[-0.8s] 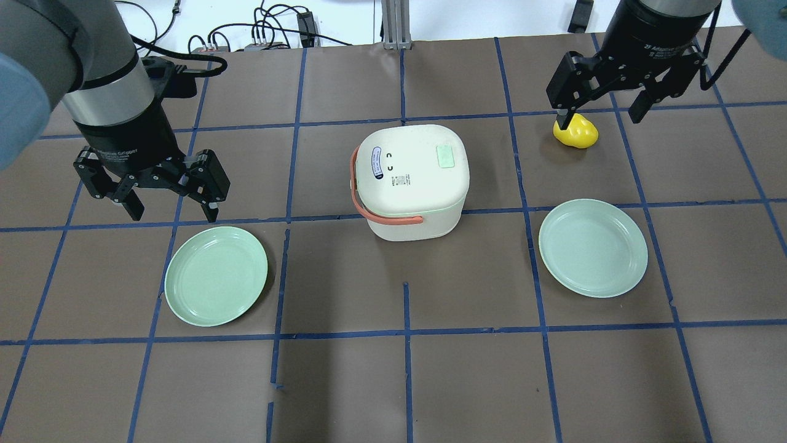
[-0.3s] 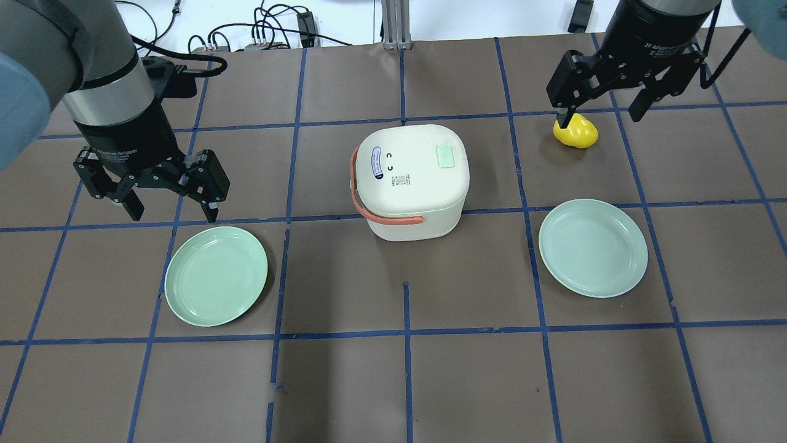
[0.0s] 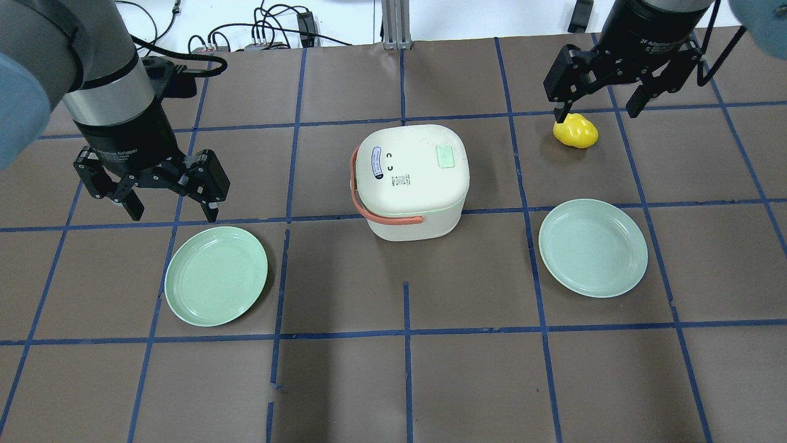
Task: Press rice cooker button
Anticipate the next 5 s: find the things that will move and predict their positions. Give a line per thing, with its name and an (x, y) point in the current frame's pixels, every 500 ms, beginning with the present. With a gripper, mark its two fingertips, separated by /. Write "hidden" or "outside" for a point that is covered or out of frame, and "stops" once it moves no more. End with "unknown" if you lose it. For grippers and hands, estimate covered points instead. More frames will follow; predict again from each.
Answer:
robot's right gripper: (559, 118)/(626, 113) (473, 130)/(537, 124) (453, 147)/(486, 143) (476, 142)/(479, 141) (462, 142)/(465, 142) (455, 137)/(457, 137) (453, 140)/(456, 140) (451, 144)/(454, 144) stops

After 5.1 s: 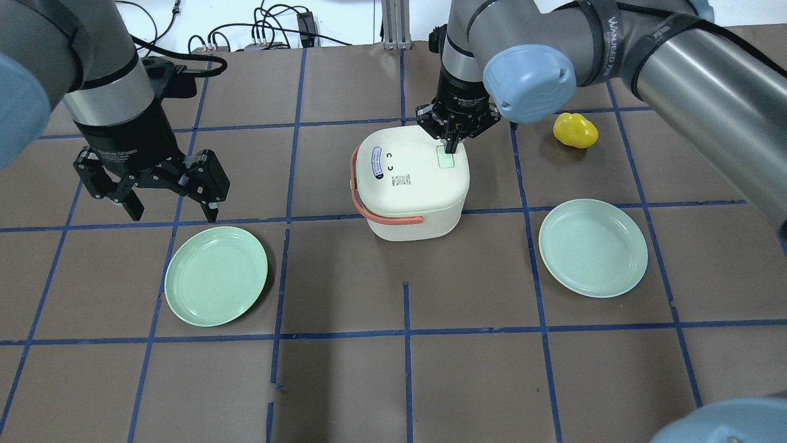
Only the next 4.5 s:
robot's right gripper: (449, 148)/(453, 148) (449, 148)/(453, 148) (444, 150)/(449, 149) (442, 141)/(449, 141) (434, 98)/(454, 97) (430, 58)/(493, 58) (491, 64)/(550, 63) (512, 106)/(573, 103) (547, 125)/(611, 117) (563, 160)/(630, 152)

